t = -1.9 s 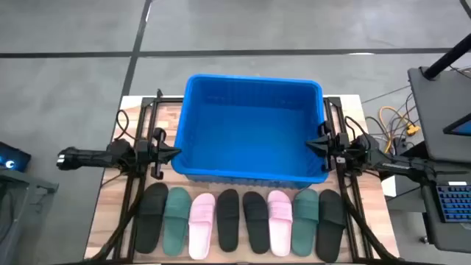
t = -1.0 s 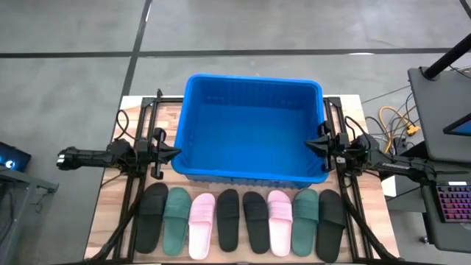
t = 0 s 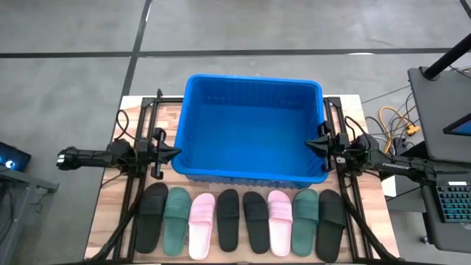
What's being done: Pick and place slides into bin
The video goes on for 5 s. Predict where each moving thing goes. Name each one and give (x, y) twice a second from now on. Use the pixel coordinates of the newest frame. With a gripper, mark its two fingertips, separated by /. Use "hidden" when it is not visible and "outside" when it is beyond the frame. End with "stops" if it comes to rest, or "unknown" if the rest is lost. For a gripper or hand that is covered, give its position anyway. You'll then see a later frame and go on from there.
robot's left gripper: (184, 153)/(184, 153) (184, 153)/(184, 153) (184, 153)/(184, 153) (184, 153)/(184, 153) (183, 152)/(183, 152) (154, 127)/(154, 127) (162, 118)/(161, 125) (164, 117)/(161, 126) (166, 118)/(162, 126) (166, 118)/(162, 126) (174, 118)/(171, 124)
robot's right gripper: (304, 142)/(304, 142) (304, 142)/(304, 142) (304, 142)/(304, 142) (304, 142)/(304, 142) (305, 142)/(305, 142) (330, 126)/(330, 126) (325, 120)/(323, 116) (323, 124)/(319, 118) (312, 144)/(307, 138) (305, 170)/(300, 165) (290, 198)/(287, 193)

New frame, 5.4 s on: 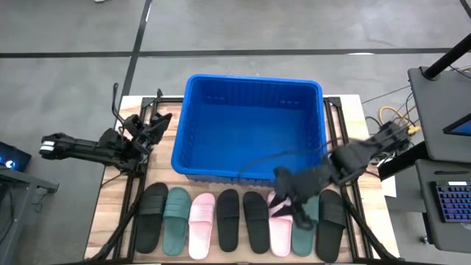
robot's left gripper: (179, 118)/(177, 124) (184, 121)/(181, 126) (183, 120)/(180, 125) (184, 121)/(181, 126) (185, 121)/(182, 126) (188, 123)/(185, 128) stops
robot's right gripper: (272, 219)/(270, 211) (258, 211)/(258, 204) (249, 209)/(251, 202) (249, 219)/(251, 210) (255, 225)/(254, 217) (257, 221)/(257, 213) (255, 214)/(256, 206) (253, 213)/(254, 209) (254, 213)/(254, 213) stops

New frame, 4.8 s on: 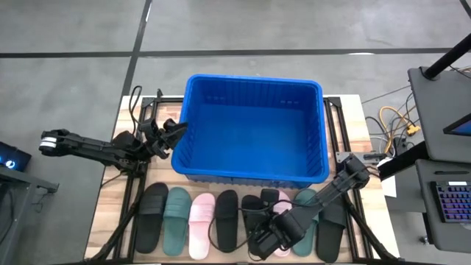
black slide sandal: (255, 225) (245, 229) (241, 208) (241, 177) (237, 148) (245, 127) (252, 123) (267, 126) (284, 127) (292, 128) (294, 128)
robot's left gripper: (189, 123)/(187, 129) (189, 124)/(187, 129) (189, 124)/(187, 129) (189, 124)/(187, 129) (187, 122)/(185, 127) (177, 117)/(174, 123) (174, 112)/(173, 117) (172, 109)/(173, 114) (171, 107)/(172, 111) (176, 109)/(178, 113) (179, 110)/(181, 114)
robot's right gripper: (255, 211)/(255, 211) (244, 211)/(244, 211) (242, 192)/(242, 192) (247, 155)/(247, 155) (238, 124)/(238, 124) (245, 111)/(245, 110) (247, 104)/(247, 104) (269, 109)/(269, 109) (285, 113)/(285, 113) (293, 116)/(293, 116) (293, 117)/(293, 117)

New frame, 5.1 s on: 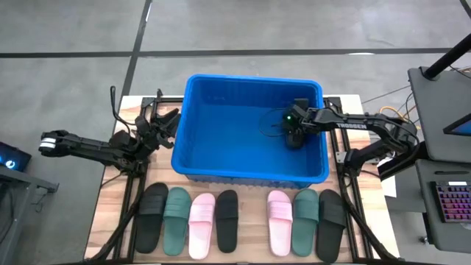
robot's left gripper: (179, 110)/(181, 114) (179, 110)/(181, 115) (179, 110)/(181, 115) (179, 110)/(181, 115) (180, 110)/(181, 115) (182, 112)/(184, 116) (186, 117)/(186, 122) (192, 121)/(189, 128) (206, 144)/(199, 151) (216, 151)/(214, 162) (228, 173)/(227, 183)
robot's right gripper: (293, 117)/(293, 117) (293, 118)/(293, 116) (294, 120)/(294, 114) (295, 124)/(296, 115) (288, 110)/(293, 102) (279, 109)/(280, 100) (281, 125)/(279, 117) (279, 125)/(279, 125) (288, 123)/(288, 123) (298, 110)/(298, 110) (300, 111)/(300, 111)

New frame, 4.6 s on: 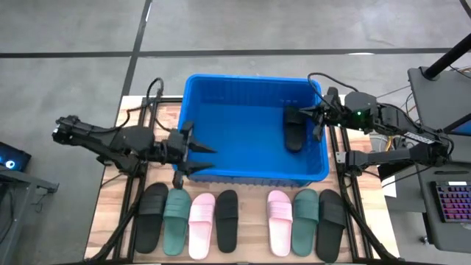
black slide sandal: (227, 220) (227, 220) (227, 220) (227, 220) (227, 220) (227, 219) (227, 216) (227, 213) (230, 212) (235, 212) (240, 211)
robot's left gripper: (217, 152)/(216, 163) (230, 178)/(230, 188) (227, 195)/(228, 205) (230, 210)/(230, 220) (229, 215)/(228, 224) (227, 211)/(227, 220) (226, 203)/(227, 212) (227, 205)/(227, 207) (226, 208)/(226, 208) (224, 203)/(224, 203) (234, 198)/(234, 198)

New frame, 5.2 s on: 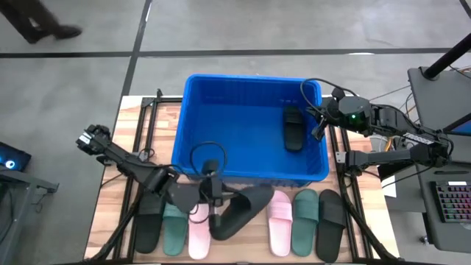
black slide sandal: (241, 211) (252, 180) (259, 155) (263, 139) (267, 130) (280, 136) (287, 146) (288, 145) (286, 141) (279, 130) (273, 120)
robot's left gripper: (241, 191)/(241, 191) (249, 161)/(249, 161) (253, 134)/(253, 134) (257, 126)/(257, 126) (259, 117)/(259, 117) (272, 122)/(272, 122) (280, 128)/(280, 128) (279, 126)/(279, 126) (279, 124)/(279, 124) (275, 113)/(275, 113) (267, 105)/(267, 105)
robot's right gripper: (305, 110)/(305, 109) (305, 109)/(305, 109) (314, 100)/(314, 100) (323, 100)/(323, 100) (323, 106)/(323, 105) (324, 107)/(324, 107) (333, 107)/(334, 107) stops

